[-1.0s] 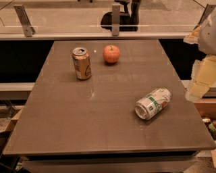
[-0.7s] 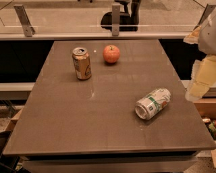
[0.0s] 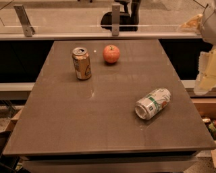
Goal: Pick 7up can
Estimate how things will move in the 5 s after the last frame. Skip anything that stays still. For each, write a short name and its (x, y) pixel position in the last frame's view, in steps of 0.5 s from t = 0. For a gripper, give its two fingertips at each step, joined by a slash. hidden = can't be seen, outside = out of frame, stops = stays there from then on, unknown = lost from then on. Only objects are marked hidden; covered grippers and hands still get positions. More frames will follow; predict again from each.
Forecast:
white and green 7up can: (153, 104) (153, 104) (153, 104) (153, 104) (153, 104) (153, 104) (153, 104) (153, 104) (153, 104) (149, 100) (148, 99)
robot gripper with yellow fingers: (177, 30)/(197, 94) (159, 38)/(200, 98) (139, 60)/(196, 114) (139, 56)/(196, 108) (142, 55)/(193, 107) (139, 62)/(185, 111) (130, 72)/(176, 117) (125, 81)/(168, 121) (126, 89)/(161, 122) (130, 96)/(150, 115) (130, 95)/(149, 114)

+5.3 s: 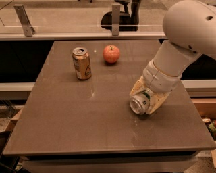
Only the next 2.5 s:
white and green 7up can: (148, 99) (151, 92) (154, 85) (156, 75) (154, 59) (153, 48)
robot gripper with yellow fingers: (130, 95)/(148, 114) (133, 87)/(151, 107) (136, 79)/(155, 100) (138, 68)/(158, 90) (137, 50)/(157, 73) (135, 38)/(155, 62)

